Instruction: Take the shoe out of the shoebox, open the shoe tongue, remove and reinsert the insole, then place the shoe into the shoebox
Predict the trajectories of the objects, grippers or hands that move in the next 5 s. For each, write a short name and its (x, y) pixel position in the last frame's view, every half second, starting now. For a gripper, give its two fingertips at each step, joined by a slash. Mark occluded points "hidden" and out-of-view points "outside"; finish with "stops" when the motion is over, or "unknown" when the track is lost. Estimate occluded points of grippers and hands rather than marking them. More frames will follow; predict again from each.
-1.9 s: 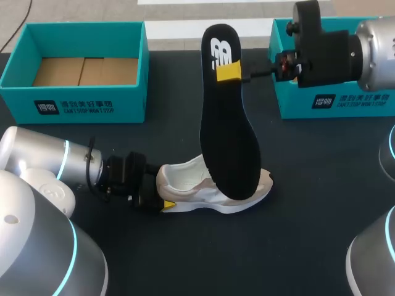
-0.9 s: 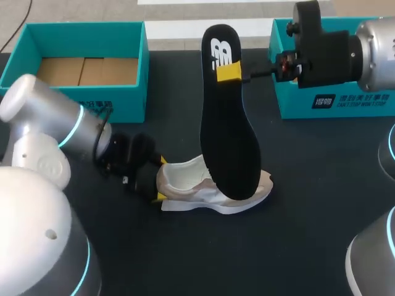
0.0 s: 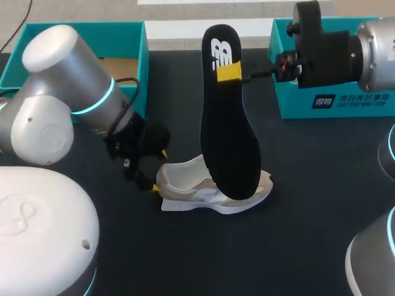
white and beige sneaker: (213, 184) (213, 184) (213, 184) (213, 184) (213, 184) (213, 185) (213, 185) (211, 177) (208, 171) (204, 168) (208, 166)
robot's left gripper: (162, 162)/(156, 191) (164, 162)/(159, 192) (169, 158)/(167, 187) (176, 155)/(177, 183) (190, 151)/(193, 177) (199, 163)/(202, 181) (199, 177)/(199, 178) (200, 167)/(200, 168) (199, 157)/(198, 158) (200, 157)/(198, 157) (215, 155)/(213, 154)

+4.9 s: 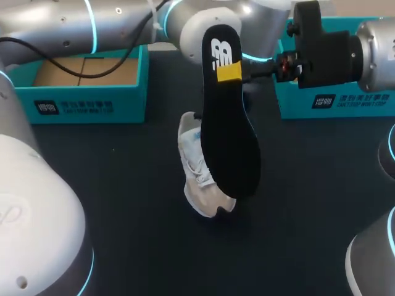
white and beige sneaker: (207, 165) (213, 168) (215, 174) (215, 178) stops
black and blue insole: (227, 115) (227, 115) (227, 115) (227, 115) (242, 113) (267, 109) (294, 110) (281, 98) (278, 92) (268, 88) (258, 95)
robot's left gripper: (210, 155)/(209, 155) (222, 157)/(221, 157) (222, 164)/(221, 164) (234, 165)/(221, 162) (253, 136)/(222, 136) (246, 106)/(212, 110) (233, 90)/(198, 100) (219, 74)/(187, 92) (219, 77)/(190, 100) (217, 62)/(196, 93) (218, 62)/(202, 93)
robot's right gripper: (217, 78)/(217, 78) (217, 78)/(217, 78) (217, 78)/(217, 78) (217, 78)/(217, 78) (221, 73)/(221, 73) (265, 68)/(265, 69) (294, 70)/(294, 71) (279, 61)/(279, 62) (277, 56)/(277, 57) (266, 53)/(267, 54) (257, 60)/(257, 61)

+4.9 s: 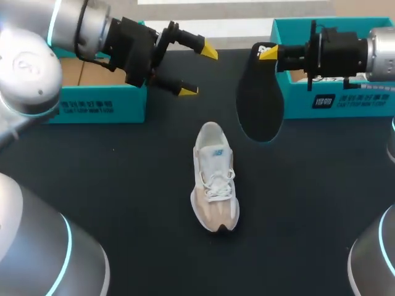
black and blue insole: (260, 94) (250, 96) (242, 96) (235, 96) (228, 94) (221, 86) (207, 87) (203, 87) (201, 87) (199, 87) (198, 87)
robot's left gripper: (216, 61)/(198, 92) (216, 73)/(210, 102) (217, 79)/(217, 108) (230, 85)/(229, 106) (228, 94)/(228, 96) (226, 88)/(226, 90) (205, 88)/(205, 90) (200, 88)/(200, 89) (204, 87)/(204, 89) (196, 92)/(196, 95) (199, 88)/(198, 90)
robot's right gripper: (259, 61)/(259, 62) (249, 63)/(249, 64) (237, 67)/(237, 68) (228, 65)/(228, 66) (226, 66)/(226, 67) (232, 60)/(235, 76) (260, 64)/(264, 91) (277, 72)/(278, 98) stops

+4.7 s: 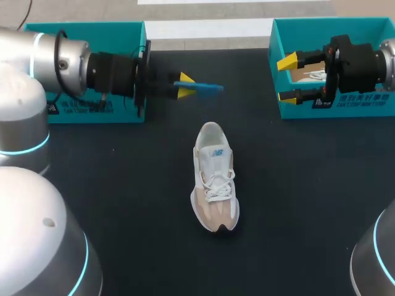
black and blue insole: (198, 87) (198, 87) (199, 87) (199, 91) (200, 105) (201, 116) (203, 118) stops
robot's left gripper: (197, 88)/(196, 91) (200, 90)/(200, 92) (200, 86)/(199, 87) (195, 87)/(195, 87) (197, 95)/(197, 94) (198, 103)/(198, 101) (199, 103)/(198, 102) stops
robot's right gripper: (277, 71)/(278, 98) (277, 71)/(278, 98) (277, 71)/(278, 98) (277, 71)/(278, 98) (277, 71)/(278, 98) (277, 71)/(278, 98) (276, 72)/(278, 98) (255, 73)/(273, 98) (239, 73)/(270, 93) (227, 73)/(265, 82) (206, 80)/(248, 79)

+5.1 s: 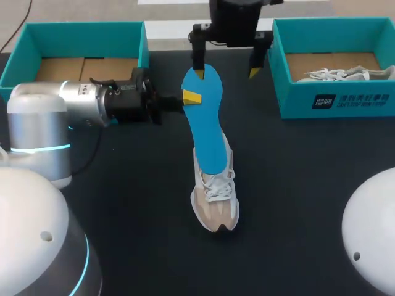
robot's right gripper: (203, 80)/(245, 78) (197, 86)/(239, 79) (183, 84)/(225, 80) (186, 89)/(228, 84) (190, 88)/(233, 87) (218, 99)/(258, 105) (233, 103)/(265, 112) (238, 95)/(262, 109) (245, 95)/(260, 112) (250, 96)/(261, 115) (261, 88)/(268, 108)

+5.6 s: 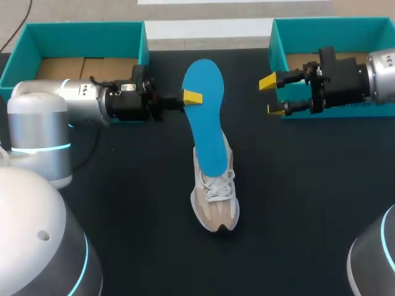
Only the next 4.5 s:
black and blue insole: (206, 117) (204, 98) (198, 75) (195, 70) (195, 75) (194, 80) (197, 81) (201, 81) (206, 81) (213, 81)
robot's left gripper: (202, 103)/(202, 101) (200, 93)/(200, 92) (196, 78)/(195, 79) (194, 77)/(193, 79) (194, 77)/(194, 80) (193, 86)/(193, 88) (193, 85)/(193, 87) (197, 87)/(197, 88) (203, 88)/(203, 90) (211, 87)/(211, 88)
robot's right gripper: (259, 90)/(267, 111) (260, 90)/(267, 111) (259, 90)/(267, 110) (259, 90)/(267, 110) (259, 90)/(267, 111) (259, 90)/(267, 111) (259, 90)/(267, 111) (243, 87)/(250, 108) (222, 86)/(229, 106) (211, 93)/(214, 100)

